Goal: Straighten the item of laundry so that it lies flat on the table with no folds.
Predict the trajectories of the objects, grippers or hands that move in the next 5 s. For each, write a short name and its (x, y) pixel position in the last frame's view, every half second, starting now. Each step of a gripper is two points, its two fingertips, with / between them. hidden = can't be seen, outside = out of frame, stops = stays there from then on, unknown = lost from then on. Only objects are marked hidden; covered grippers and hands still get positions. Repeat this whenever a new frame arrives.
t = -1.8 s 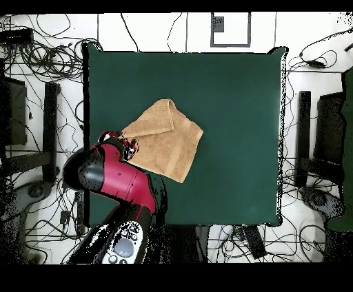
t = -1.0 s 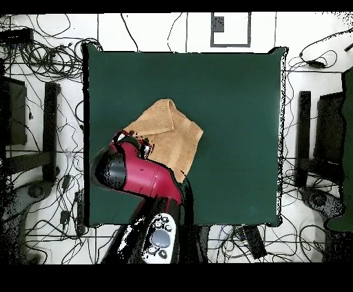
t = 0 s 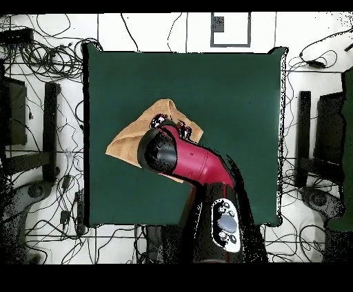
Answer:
gripper: (170, 115)/(180, 121) (156, 110)/(167, 116) (159, 109)/(169, 115) (161, 109)/(172, 116) (170, 106)/(179, 113) (185, 105)/(192, 115) (189, 107)/(195, 117) (188, 105)/(193, 116) (184, 100)/(189, 110) (184, 95)/(190, 106) (185, 94)/(190, 105)

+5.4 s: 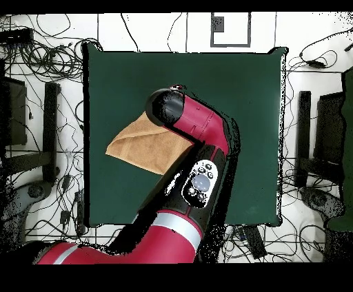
gripper: (185, 94)/(190, 105) (183, 94)/(189, 105) (174, 94)/(180, 104) (170, 93)/(175, 103) (179, 92)/(184, 102) (188, 86)/(193, 98) (187, 83)/(192, 95) (186, 83)/(190, 95) (182, 83)/(187, 95) stops

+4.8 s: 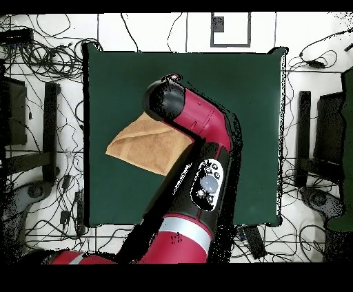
gripper: (178, 83)/(183, 94) (183, 82)/(188, 93) (183, 81)/(187, 92) (181, 84)/(186, 95) (180, 93)/(184, 104) (182, 97)/(185, 108) (178, 96)/(182, 106) (176, 96)/(180, 107) (175, 102)/(179, 113) stops

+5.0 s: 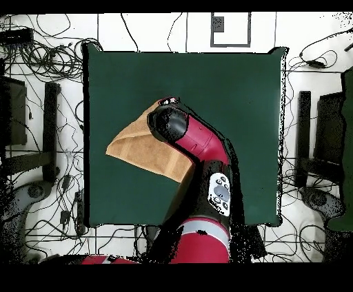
gripper: (174, 104)/(177, 114) (170, 102)/(173, 112) (168, 101)/(171, 112) (171, 108)/(174, 118) (173, 120)/(176, 130) (172, 120)/(175, 130) (173, 119)/(177, 129) (172, 119)/(175, 128) (172, 119)/(175, 128) (171, 124)/(171, 124) (169, 124)/(169, 124)

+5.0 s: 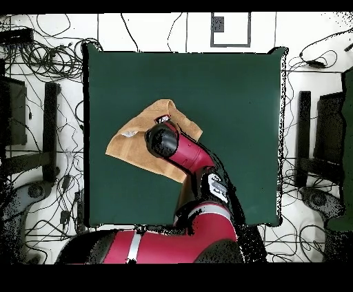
tan towel: (158, 140) (157, 140) (156, 139) (157, 138) (158, 138) (158, 137) (155, 136) (154, 136) stops
gripper: (169, 124)/(169, 124) (163, 125)/(163, 125) (156, 127)/(156, 127) (160, 113)/(160, 113) (171, 99)/(171, 99) (171, 96)/(171, 96) (157, 95)/(161, 105) (142, 96)/(147, 106) (137, 89)/(142, 99) (135, 68)/(140, 79) (146, 53)/(150, 65)

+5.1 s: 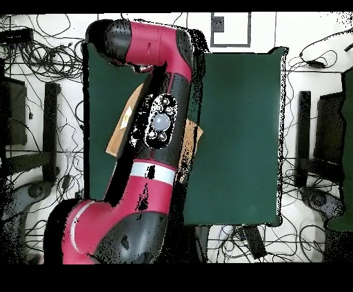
gripper: (148, 51)/(153, 64) (181, 50)/(184, 65) (206, 50)/(210, 65) (199, 53)/(203, 67) (193, 53)/(197, 67) (194, 53)/(198, 67) (201, 55)/(205, 68) (196, 55)/(199, 69) (192, 55)/(192, 69) (198, 55)/(199, 69) (214, 56)/(214, 71)

